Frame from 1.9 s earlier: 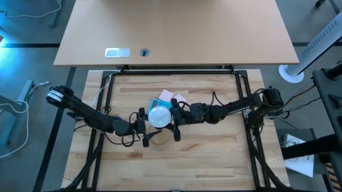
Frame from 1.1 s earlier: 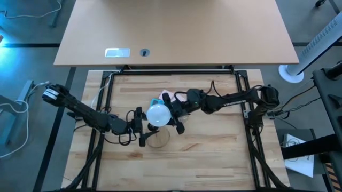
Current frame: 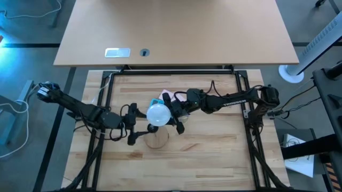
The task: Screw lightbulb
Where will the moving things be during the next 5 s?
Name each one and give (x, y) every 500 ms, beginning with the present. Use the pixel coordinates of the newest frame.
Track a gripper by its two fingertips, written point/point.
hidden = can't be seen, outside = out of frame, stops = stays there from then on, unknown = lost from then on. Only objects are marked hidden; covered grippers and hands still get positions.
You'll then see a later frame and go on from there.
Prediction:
white lightbulb: (159, 115) (159, 115) (154, 117) (156, 113) (156, 112) (156, 112) (156, 112) (156, 113) (158, 114) (170, 122) (175, 127)
wooden lamp base with black socket: (156, 135) (156, 135) (156, 135) (156, 135) (156, 135) (156, 135) (156, 135) (157, 136) (159, 136) (163, 136) (165, 138)
robot's left gripper: (151, 118)/(150, 132) (140, 121)/(141, 134) (143, 124)/(145, 136) (147, 125)/(150, 136) (153, 131)/(156, 143) (154, 131)/(156, 143) (155, 125)/(159, 137) (158, 129)/(160, 137) (162, 131)/(163, 137) (173, 130)/(171, 135) (174, 132)/(173, 136)
robot's right gripper: (156, 123)/(153, 117) (156, 123)/(153, 117) (153, 125)/(149, 119) (154, 122)/(150, 115) (154, 120)/(151, 114) (154, 121)/(151, 114) (154, 121)/(151, 114) (154, 121)/(151, 114) (156, 123)/(152, 117) (169, 132)/(163, 127) (174, 136)/(168, 132)

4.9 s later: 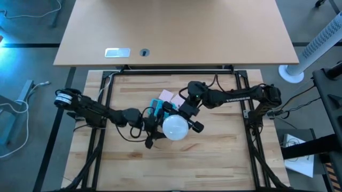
white lightbulb: (175, 127) (176, 127) (177, 126) (177, 125) (175, 121) (168, 111) (158, 100) (158, 91) (160, 81) (164, 77) (168, 73)
wooden lamp base with black socket: (165, 138) (165, 138) (165, 139) (165, 138) (165, 137) (161, 130) (162, 118) (160, 109) (161, 101) (162, 97) (164, 94)
robot's left gripper: (174, 131)/(172, 136) (174, 134)/(173, 137) (174, 134)/(173, 137) (174, 134)/(173, 137) (173, 132)/(173, 134) (169, 122)/(168, 125) (166, 110)/(166, 112) (160, 99)/(161, 101) (161, 91)/(162, 92) (161, 84)/(162, 86) (163, 84)/(164, 86)
robot's right gripper: (174, 136)/(168, 132) (176, 137)/(169, 132) (176, 136)/(169, 132) (175, 134)/(168, 129) (173, 130)/(166, 125) (165, 122)/(160, 116) (156, 110)/(153, 104) (152, 97)/(153, 91) (155, 85)/(157, 79) (160, 76)/(164, 72) (162, 74)/(167, 71)

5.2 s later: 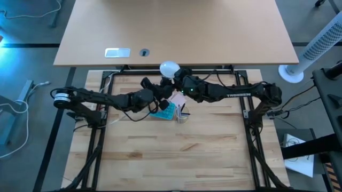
white lightbulb: (169, 71) (170, 78) (170, 85) (171, 94) (174, 104) (176, 106) (179, 109) (181, 110) (176, 98) (171, 86) (167, 77)
wooden lamp base with black socket: (165, 93) (167, 100) (169, 107) (170, 115) (169, 124) (168, 126) (166, 128) (165, 130) (165, 119) (164, 108) (164, 98)
robot's left gripper: (165, 86)/(167, 88) (168, 88)/(169, 90) (172, 96)/(173, 98) (174, 106)/(174, 108) (174, 115)/(174, 118) (175, 117)/(175, 120) (175, 119)/(175, 122) (175, 121)/(175, 124) (169, 109)/(170, 111) (165, 96)/(166, 98) (163, 87)/(164, 89)
robot's right gripper: (163, 76)/(167, 73) (160, 83)/(166, 75) (160, 96)/(162, 84) (167, 110)/(163, 97) (172, 120)/(165, 108) (174, 122)/(166, 110) (177, 124)/(168, 113) (177, 123)/(169, 114) (164, 107)/(162, 100) (160, 91)/(161, 85) (161, 81)/(164, 76)

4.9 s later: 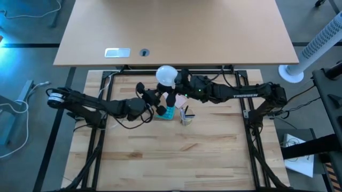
white lightbulb: (167, 77) (168, 76) (169, 89) (178, 106) (185, 113) (187, 113) (182, 106) (175, 94) (173, 78) (175, 69) (178, 78)
wooden lamp base with black socket: (164, 99) (165, 98) (167, 108) (168, 122) (167, 126) (167, 126) (166, 122) (164, 113) (164, 100) (163, 92) (165, 98)
robot's left gripper: (162, 88)/(164, 90) (165, 88)/(167, 90) (169, 98)/(170, 100) (175, 113)/(175, 115) (177, 117)/(177, 120) (177, 119)/(178, 121) (176, 115)/(177, 118) (168, 105)/(170, 108) (166, 90)/(168, 92) (167, 82)/(168, 84) (172, 90)/(174, 92)
robot's right gripper: (160, 82)/(163, 77) (160, 84)/(163, 77) (164, 100)/(163, 85) (178, 122)/(168, 111) (185, 127)/(174, 118) (185, 127)/(175, 118) (176, 120)/(170, 112) (165, 104)/(163, 98) (163, 84)/(164, 78) (165, 73)/(169, 68) (173, 89)/(174, 75)

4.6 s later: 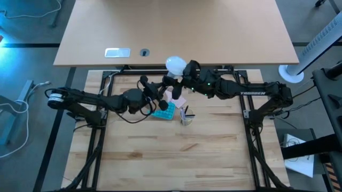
white lightbulb: (175, 68) (179, 80) (183, 92) (184, 100) (183, 99) (183, 99) (183, 99) (183, 98) (179, 93) (174, 81) (169, 69)
wooden lamp base with black socket: (162, 91) (166, 100) (169, 110) (170, 115) (170, 116) (169, 116) (169, 116) (169, 115) (169, 111) (164, 102) (159, 92)
robot's left gripper: (168, 83)/(169, 85) (174, 93)/(175, 95) (178, 107)/(178, 110) (178, 109)/(178, 111) (178, 109)/(178, 111) (178, 109)/(178, 111) (178, 109)/(178, 112) (178, 109)/(178, 112) (176, 102)/(177, 105) (167, 88)/(168, 90) (158, 76)/(160, 77)
robot's right gripper: (165, 75)/(170, 68) (174, 94)/(174, 80) (179, 112)/(171, 100) (180, 114)/(172, 102) (183, 111)/(174, 99) (180, 108)/(171, 98) (183, 108)/(173, 100) (181, 107)/(173, 100) (177, 102)/(172, 97) (166, 87)/(163, 81) (160, 70)/(161, 64)

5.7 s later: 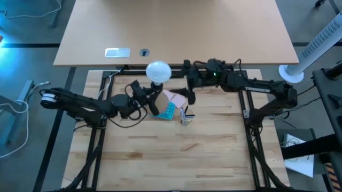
white lightbulb: (159, 73) (164, 106) (170, 106) (176, 106) (172, 108) (161, 113) (158, 114) stops
wooden lamp base with black socket: (158, 99) (162, 124) (165, 125) (167, 126) (167, 128) (164, 129) stops
robot's left gripper: (161, 87)/(162, 89) (167, 113)/(168, 115) (173, 123)/(173, 125) (175, 117)/(176, 119) (173, 117)/(174, 119) (168, 120)/(169, 123) (163, 121)/(165, 129) (160, 121)/(163, 131) (154, 120)/(156, 132) (157, 125)/(158, 137) (160, 127)/(161, 139)
robot's right gripper: (169, 89)/(168, 77) (178, 125)/(178, 115) (179, 135)/(180, 126) (180, 131)/(181, 122) (188, 128)/(189, 118) (190, 131)/(190, 119) (187, 134)/(187, 121) (173, 128)/(176, 116) (169, 130)/(172, 116) (169, 131)/(172, 117) (167, 135)/(170, 121)

